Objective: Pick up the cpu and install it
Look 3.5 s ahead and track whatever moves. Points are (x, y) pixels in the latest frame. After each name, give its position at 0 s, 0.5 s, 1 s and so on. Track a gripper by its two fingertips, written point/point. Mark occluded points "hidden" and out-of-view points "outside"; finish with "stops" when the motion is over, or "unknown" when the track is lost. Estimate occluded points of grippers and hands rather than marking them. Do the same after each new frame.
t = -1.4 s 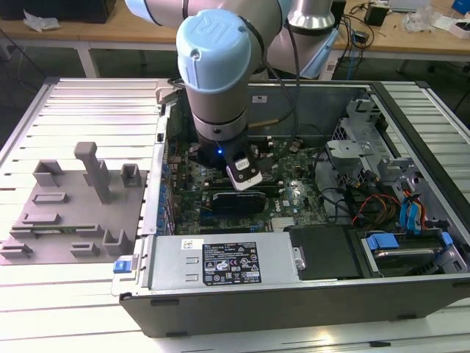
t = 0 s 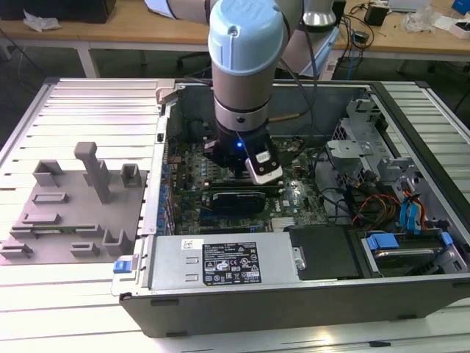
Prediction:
gripper: (239, 175)/(238, 175) (242, 173)/(242, 173) (243, 168)/(243, 168) (244, 165)/(243, 165) (249, 165)/(249, 165) (251, 163)/(251, 163) stops

